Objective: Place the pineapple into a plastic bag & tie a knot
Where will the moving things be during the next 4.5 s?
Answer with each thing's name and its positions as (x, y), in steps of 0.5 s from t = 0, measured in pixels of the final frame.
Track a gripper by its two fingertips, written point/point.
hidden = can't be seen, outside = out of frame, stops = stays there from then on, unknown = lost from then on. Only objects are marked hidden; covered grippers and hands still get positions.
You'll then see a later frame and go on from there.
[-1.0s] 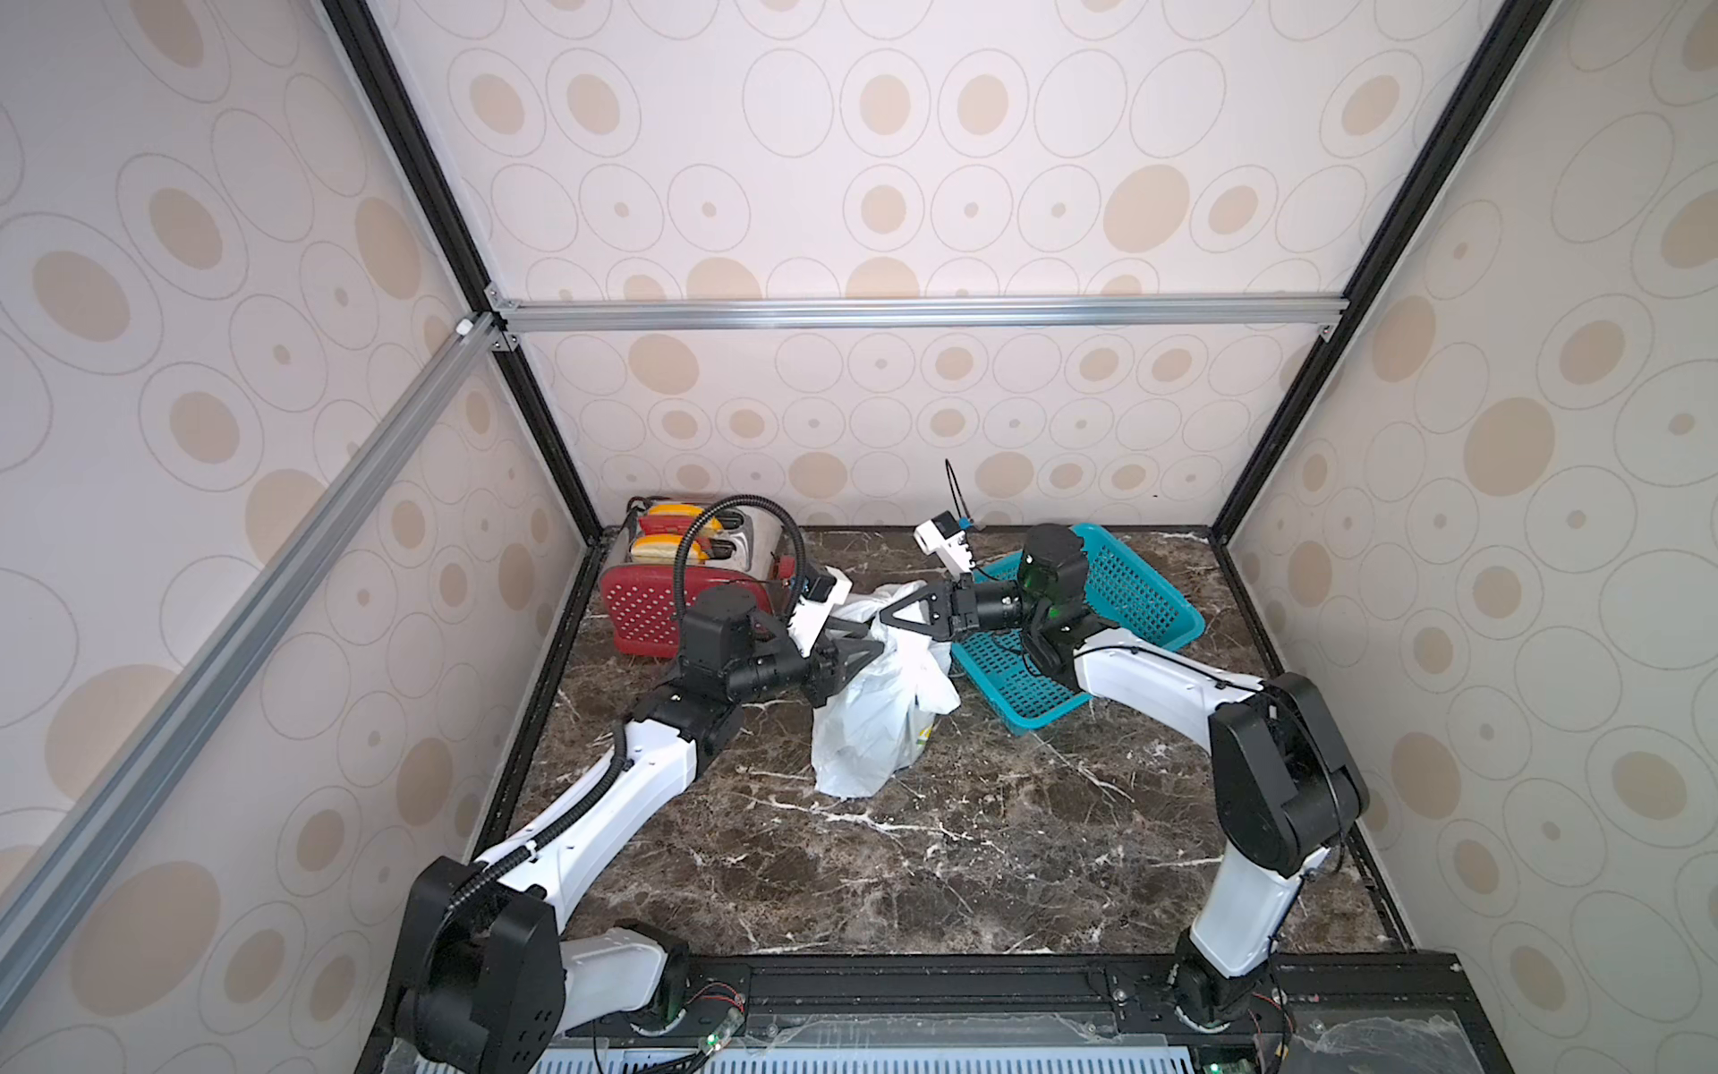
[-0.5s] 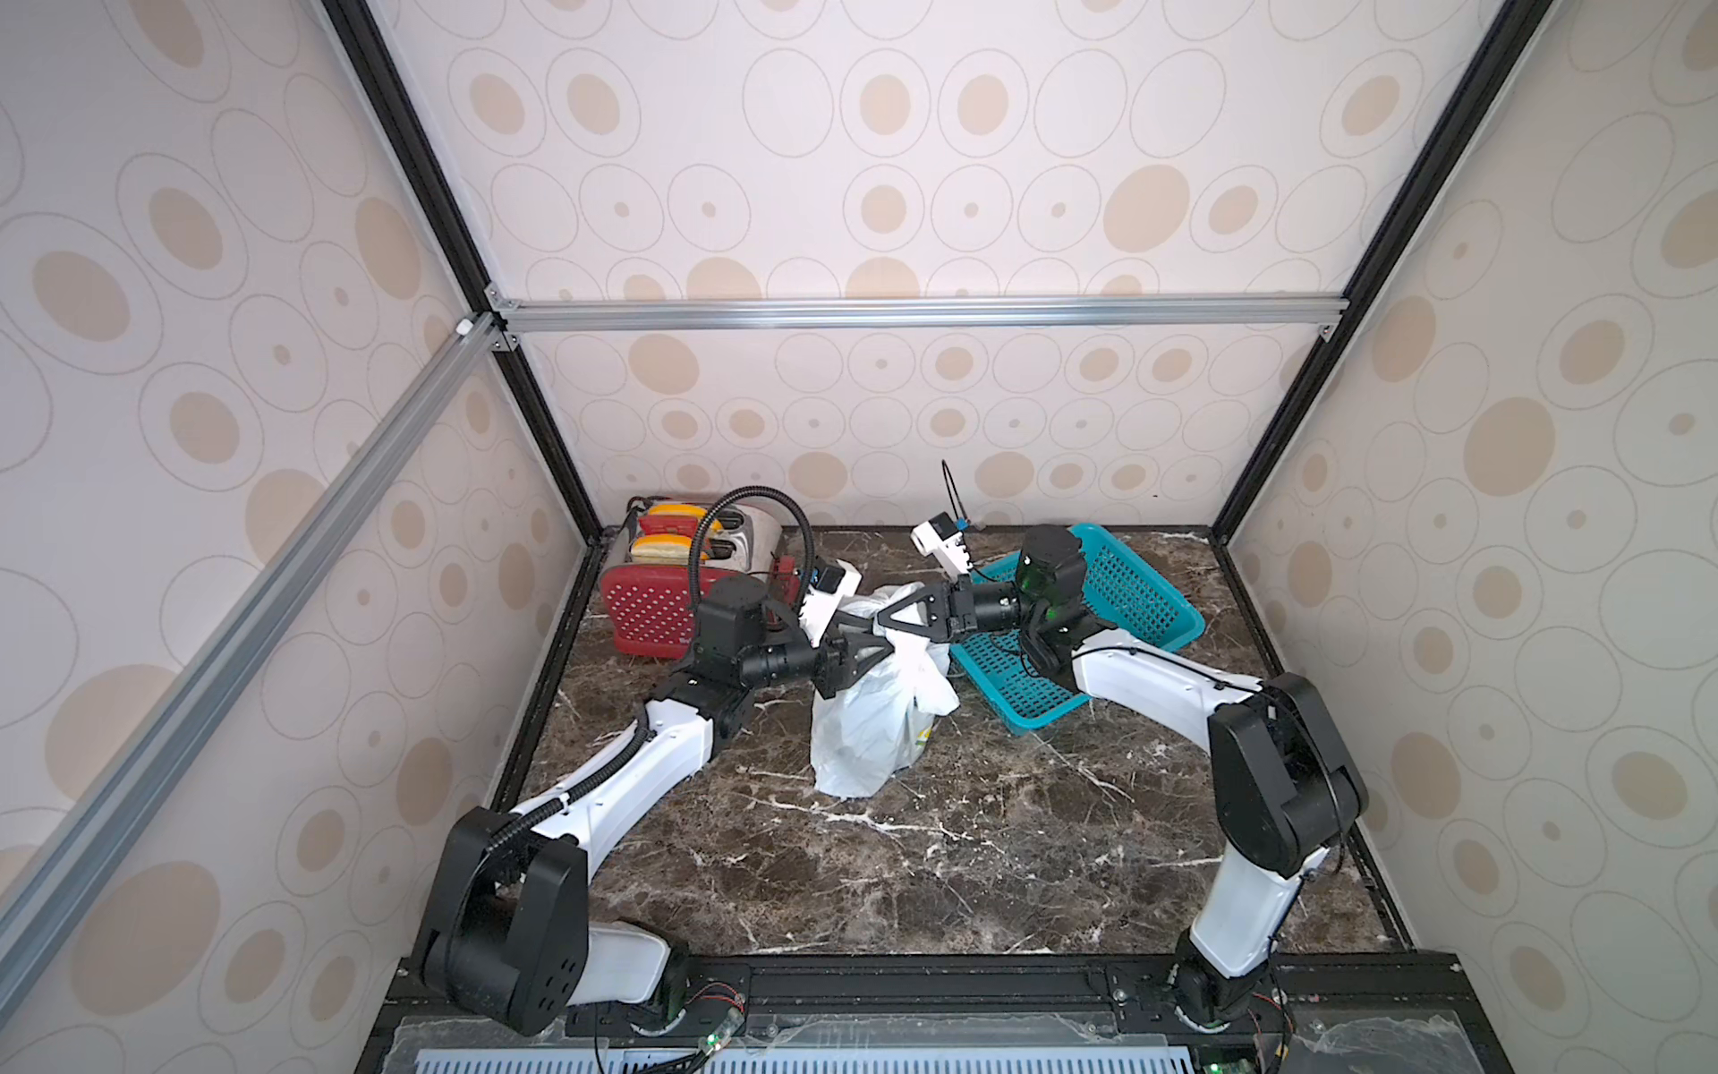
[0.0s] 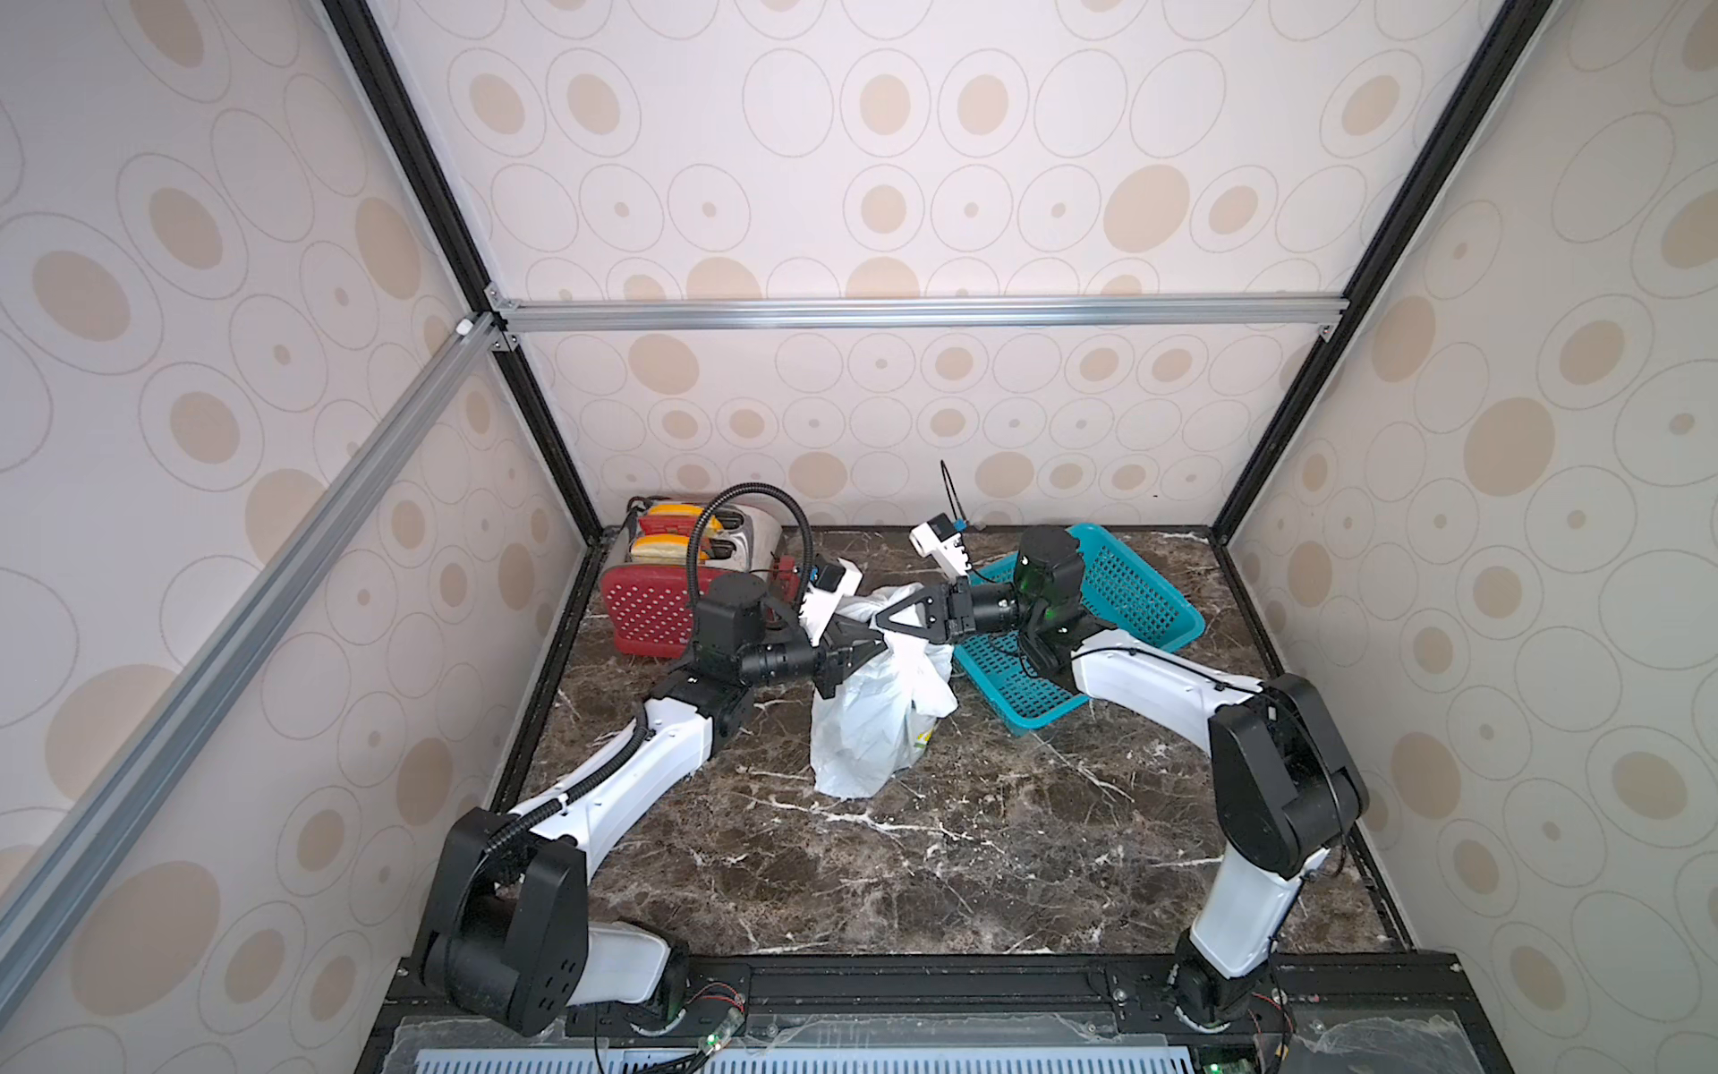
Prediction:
robot's left gripper: (892, 638)/(893, 639) (867, 644)/(868, 644) (864, 643)/(864, 643) (858, 643)/(858, 643) (792, 656)/(792, 656) (785, 667)/(785, 667) (733, 649)/(794, 673) (613, 698)/(689, 693) (641, 697)/(708, 692) (634, 679)/(700, 671)
robot's right gripper: (877, 622)/(876, 622) (932, 651)/(940, 646) (918, 727)/(936, 715) (917, 694)/(918, 693) (980, 693)/(981, 693) (1014, 713)/(1015, 713) (1026, 691)/(1078, 681) (1113, 726)/(1182, 717) (1133, 692)/(1200, 691) (1125, 681)/(1191, 677)

